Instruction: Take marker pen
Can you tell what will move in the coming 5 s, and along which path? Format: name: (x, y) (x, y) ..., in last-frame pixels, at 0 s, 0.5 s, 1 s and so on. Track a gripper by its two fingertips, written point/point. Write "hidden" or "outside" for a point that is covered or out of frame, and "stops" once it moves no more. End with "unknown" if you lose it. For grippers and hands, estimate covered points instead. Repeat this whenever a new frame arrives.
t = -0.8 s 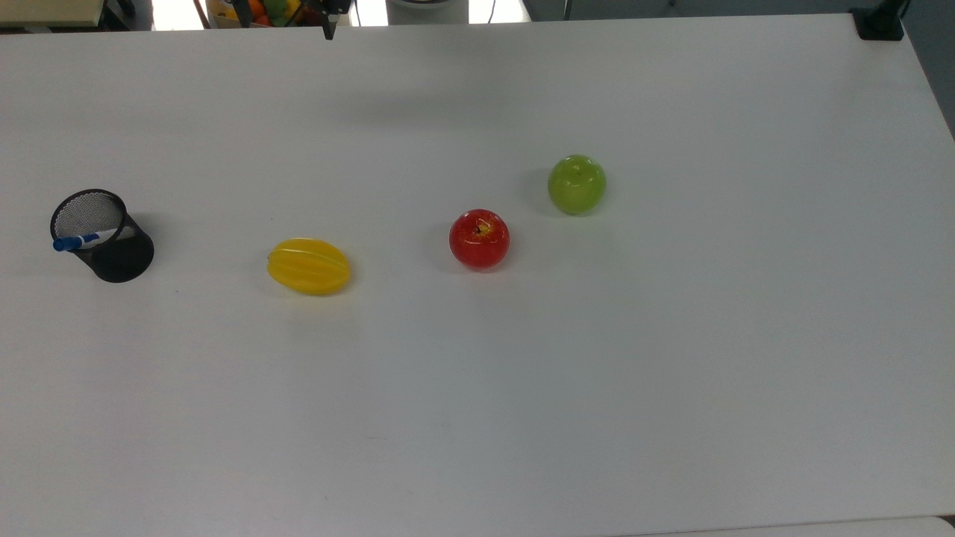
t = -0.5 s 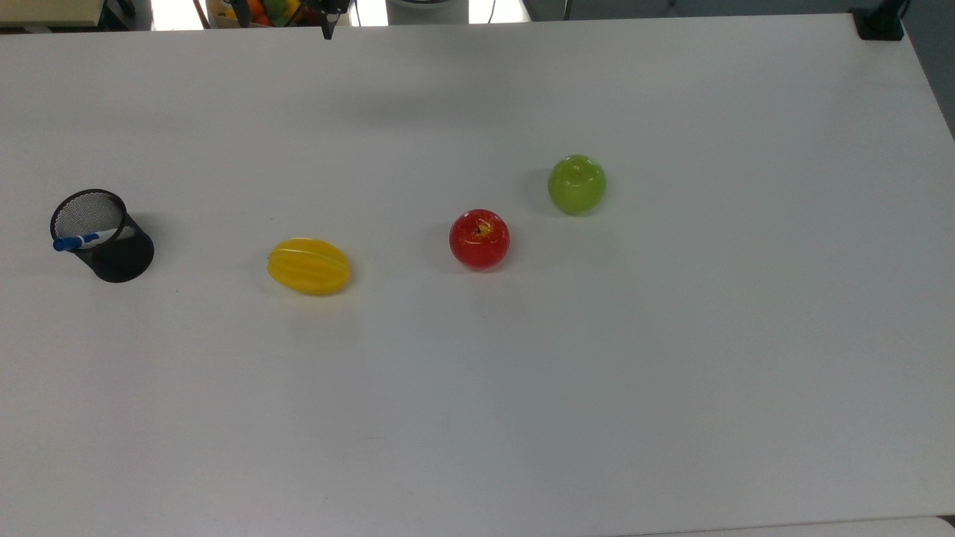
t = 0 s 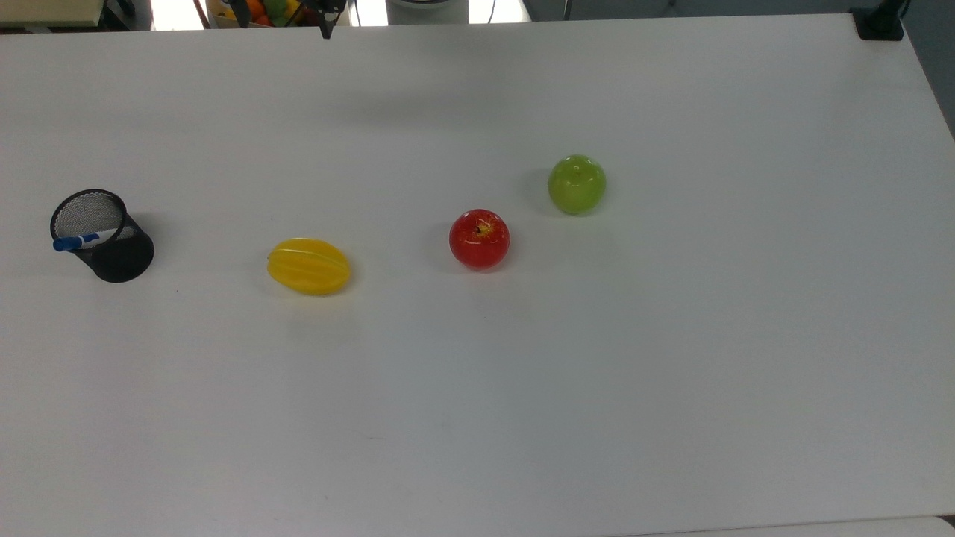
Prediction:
blue and white marker pen: (94, 239) (94, 239) (94, 239) (94, 239) (94, 239) (94, 239) (94, 239) (93, 239) (80, 232) (50, 201) (74, 143)
gripper: (251, 26)/(326, 36) (230, 30)/(304, 41) (98, 56)/(168, 78) (22, 139)/(80, 170) (11, 194)/(66, 229) (20, 233)/(66, 262) (34, 248)/(67, 269) (49, 259)/(69, 271) (46, 259)/(56, 265) outside outside/(6, 163)

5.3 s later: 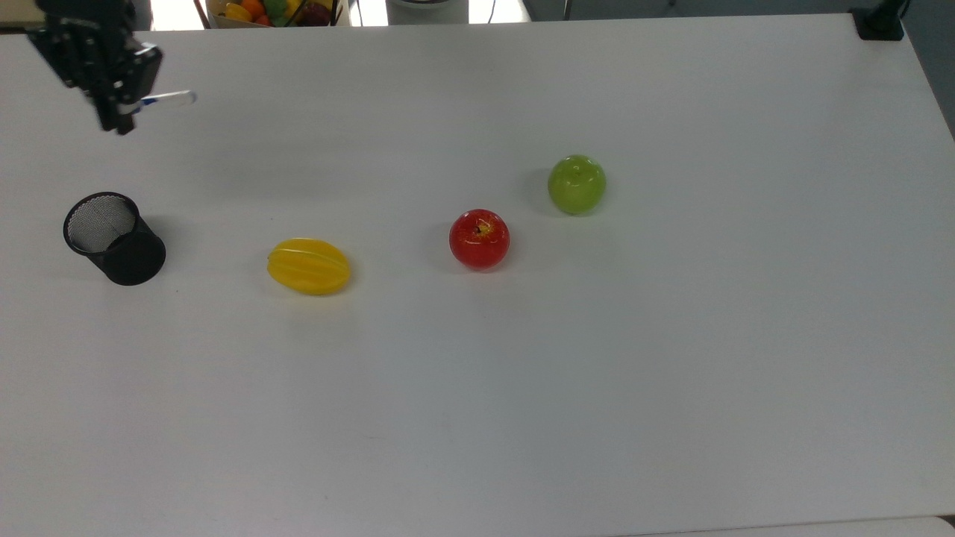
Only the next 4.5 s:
blue and white marker pen: (154, 100) (266, 75) (341, 73) (378, 92) (394, 115) (398, 127) (400, 140) stops
gripper: (107, 132)/(119, 136) (255, 106)/(268, 107) (341, 111)/(353, 111) (384, 145)/(395, 144) (391, 158)/(402, 157) (394, 170)/(408, 170) (389, 177)/(412, 178) (342, 160)/(407, 163) (302, 89)/(373, 95) (274, 49)/(347, 58)

